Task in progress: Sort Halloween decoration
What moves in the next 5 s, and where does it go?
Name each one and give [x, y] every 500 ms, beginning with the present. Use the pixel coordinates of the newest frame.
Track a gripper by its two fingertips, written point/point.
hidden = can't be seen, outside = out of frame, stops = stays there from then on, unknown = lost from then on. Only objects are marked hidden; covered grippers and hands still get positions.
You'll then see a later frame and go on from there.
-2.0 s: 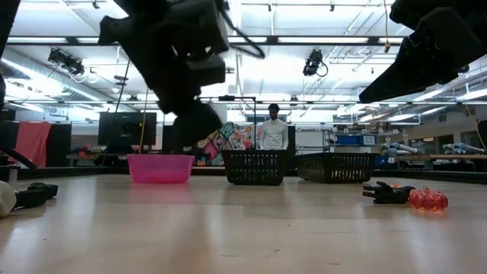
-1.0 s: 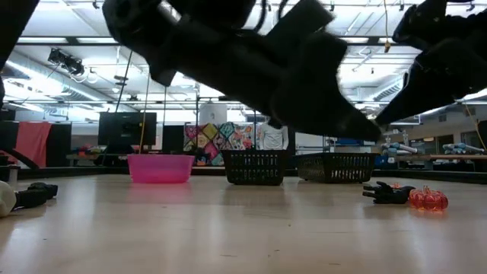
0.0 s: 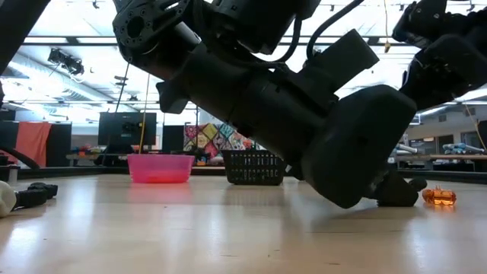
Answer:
black toy hand: [391, 196] [323, 109] [292, 127] [266, 143] hidden hidden hidden hidden hidden hidden hidden
robot's left gripper: [402, 203]/[405, 205] [337, 109]/[340, 111] [278, 98]/[280, 101] [274, 149]/[276, 150] [278, 142]/[285, 147] [314, 104]/[319, 108] [320, 54]/[323, 52] [266, 26]/[265, 13] [241, 29]/[239, 15] [234, 25]/[233, 12] [226, 50]/[227, 55]
robot's right gripper: [376, 120]/[376, 120] [377, 121]/[377, 121] [375, 119]/[375, 119] [399, 91]/[389, 99] [469, 109]/[452, 118] outside outside outside outside outside outside

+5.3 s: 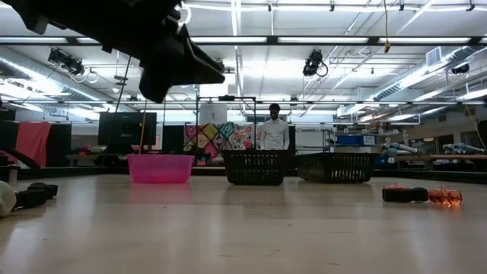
translucent orange pumpkin: hidden hidden [275, 129] [212, 114] hidden hidden hidden hidden hidden hidden hidden
long black plastic decoration: [23, 199] [23, 199] [23, 199] [23, 199] [23, 199] [23, 199] [23, 199] [23, 199] hidden hidden [17, 180]
robot's left gripper: [221, 69]/[224, 78] [189, 67]/[185, 71] [156, 45]/[152, 35] [153, 22]/[147, 8] [153, 25]/[147, 11] [151, 35]/[146, 23] [119, 82]/[105, 69] [75, 112]/[40, 96] [82, 124]/outside [31, 209]/outside outside
robot's right gripper: outside [443, 171]/[422, 167] [260, 119]/[257, 119] [176, 112]/[180, 113] [161, 130]/[167, 131] [172, 114]/[178, 114] [254, 142]/[247, 140] [288, 132]/[286, 129] [293, 134]/[293, 134] [287, 126]/[287, 127] [286, 125]/[287, 127]

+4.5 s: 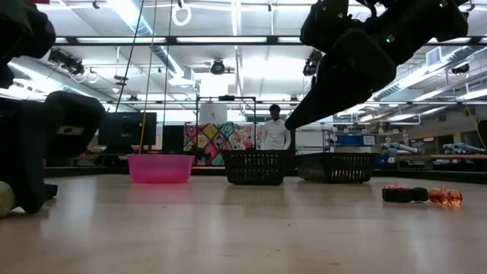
white toy skull: [2, 199] hidden [5, 190] [80, 159] hidden hidden hidden hidden hidden hidden hidden
long black plastic decoration: hidden [17, 180] [37, 198] stops
robot's left gripper: [31, 209]/outside outside [31, 199]/[0, 206] [175, 143]/[166, 148] [268, 103]/[268, 107] [311, 91]/[314, 93] [333, 120]/[337, 123] [339, 141]/[344, 142] [356, 116]/[362, 119] [396, 129]/[401, 129] [420, 153]/[436, 152]
robot's right gripper: [287, 126]/[287, 127] [286, 125]/[287, 127] [290, 128]/[290, 128] [329, 129]/[330, 127] [376, 126]/[378, 122] [385, 127]/[386, 123] [395, 125]/[394, 122] [396, 125]/[396, 121] [409, 124]/[408, 120] [422, 108]/[422, 105] [421, 107]/[420, 105]

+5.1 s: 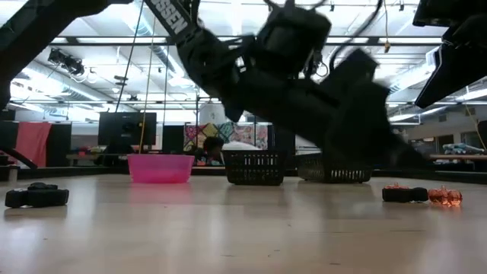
robot's left gripper: [419, 167]/[436, 168] [409, 196]/[422, 201] [410, 200]/[416, 203] [372, 158]/[374, 162] [275, 133]/[272, 133] [188, 125]/[184, 128] [156, 146]/[152, 151] [155, 165]/[149, 174] [202, 121]/[200, 132] [308, 96]/[311, 100] [358, 113]/[363, 109]
robot's right gripper: [420, 106]/[420, 105] [419, 106]/[419, 105] [420, 106]/[419, 105] [420, 106]/[419, 105] [420, 106]/[419, 104] [418, 105]/[417, 104] [416, 103]/[414, 102] [414, 102]/[413, 101] [411, 100]/[410, 99] [406, 101]/[405, 101] [419, 116]/[415, 117]

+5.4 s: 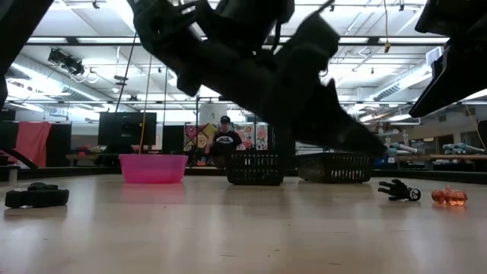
black toy hand: [399, 190] [399, 190] [399, 190] [341, 153] [283, 116] [255, 134] [258, 135] hidden hidden hidden hidden
robot's left gripper: [375, 151]/[382, 150] [388, 156]/[402, 156] [404, 191]/[419, 196] [405, 196]/[407, 197] [305, 115]/[306, 117] [258, 136]/[260, 139] [282, 117]/[287, 124] [309, 110]/[307, 115] [233, 144]/[218, 151] [86, 132]/[49, 131] [50, 170]/[11, 177]

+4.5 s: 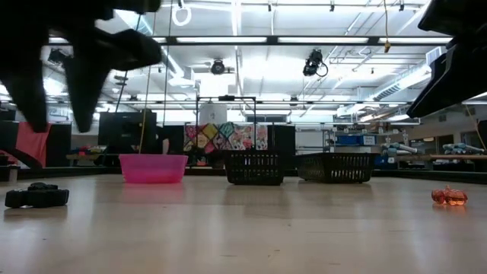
black plastic decoration: [43, 191] [41, 191] [39, 190] [56, 186] [109, 174] [187, 163] [245, 144] [280, 115] hidden hidden hidden
robot's left gripper: [86, 132]/[49, 131] [50, 170]/[11, 177] [49, 191]/[13, 200] [41, 197]/[33, 199] [107, 178]/[102, 180] [186, 169]/[185, 170] [241, 155]/[242, 156] [279, 125]/[281, 122] [267, 137]/[273, 132] [266, 135]/[274, 126] [268, 121]/[273, 120]
robot's right gripper: [415, 115]/[410, 115] [418, 112]/[412, 113] [416, 111]/[410, 112] [415, 110]/[409, 111] [414, 110]/[409, 110] [413, 109]/[408, 110] [413, 109]/[408, 110] [414, 109]/[408, 109] [415, 106]/[409, 106] [413, 103]/[407, 104] [413, 102]/[406, 103]

